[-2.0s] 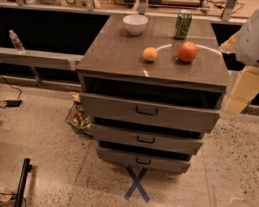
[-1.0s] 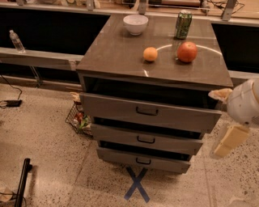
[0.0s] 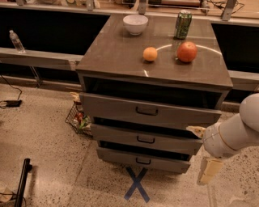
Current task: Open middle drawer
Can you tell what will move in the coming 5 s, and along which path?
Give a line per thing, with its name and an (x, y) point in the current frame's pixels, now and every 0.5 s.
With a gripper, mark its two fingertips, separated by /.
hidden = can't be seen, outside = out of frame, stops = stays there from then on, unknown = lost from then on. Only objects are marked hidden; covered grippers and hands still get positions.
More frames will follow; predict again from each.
grey drawer with black handle: (146, 135) (146, 135) (146, 135) (146, 135) (146, 135) (146, 135) (146, 135) (146, 135) (146, 136) (145, 141) (145, 146)
robot gripper: (187, 128)/(200, 184) (186, 134)/(195, 185) (182, 135)/(188, 182) (177, 137)/(185, 181) (175, 134)/(182, 175) (174, 129)/(179, 169) (174, 131)/(178, 169) (173, 133)/(176, 166) (172, 135)/(172, 159) (169, 144)/(169, 155) (169, 151)/(169, 154)

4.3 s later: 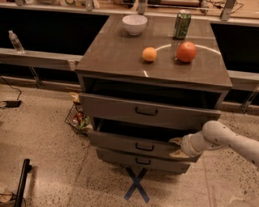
grey drawer with black handle: (145, 140) (145, 144) (145, 146) (145, 146) (145, 146) (145, 146) (145, 146) (145, 146) (144, 149) (144, 152) (142, 157)
robot gripper: (169, 141)/(170, 155) (169, 148)/(169, 154) (169, 151)/(169, 154) (169, 149)/(169, 153) (170, 143)/(170, 146) (168, 140)/(168, 143) (167, 142)/(167, 145) (166, 146)/(167, 149) (166, 151)/(166, 154) (165, 156)/(166, 160) (167, 167)/(168, 170)

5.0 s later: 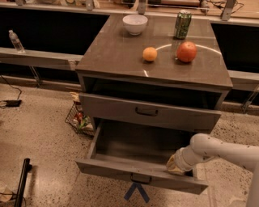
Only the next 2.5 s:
grey drawer with black handle: (142, 157) (142, 160) (141, 163) (141, 165) (140, 168) (140, 170)
robot gripper: (167, 167)/(168, 170) (168, 173)/(168, 177) (168, 180)/(169, 183) (168, 185)/(169, 188) (169, 190)/(170, 194) (170, 192)/(171, 195)

